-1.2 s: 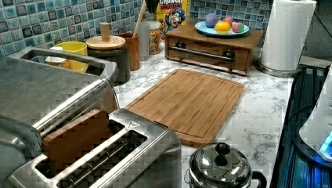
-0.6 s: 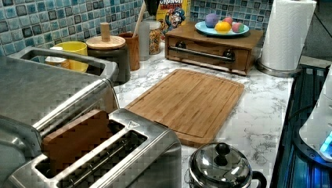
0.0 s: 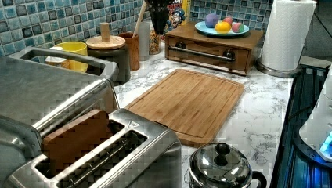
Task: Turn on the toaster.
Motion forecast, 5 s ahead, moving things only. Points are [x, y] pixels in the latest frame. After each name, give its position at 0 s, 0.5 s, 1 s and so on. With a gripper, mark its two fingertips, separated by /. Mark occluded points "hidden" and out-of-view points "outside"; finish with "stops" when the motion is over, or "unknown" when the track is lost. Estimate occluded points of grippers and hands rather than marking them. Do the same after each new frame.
brown toast slice: [78, 143] [78, 143] [78, 143] [78, 143] [78, 143] [78, 143] [78, 143] [78, 144] [79, 147] [80, 150] [82, 155]
black robot gripper: [158, 35]/[161, 34] [160, 58]/[162, 57] [163, 77]/[166, 75] [165, 96]/[169, 94] [165, 108]/[168, 106] [158, 109]/[162, 108] [159, 118]/[163, 117] [160, 128]/[164, 127] [159, 131]/[163, 130] [158, 134]/[162, 132] [156, 138]/[160, 136]

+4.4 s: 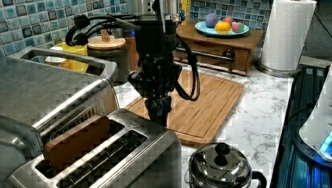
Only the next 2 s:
brown toast slice: [79, 149] [81, 154] [83, 160] [85, 164] [85, 164]
black robot gripper: [158, 133]/[162, 131] [157, 137]/[160, 135] [155, 141]/[159, 139] [154, 144]/[158, 142] [154, 144]/[158, 142]

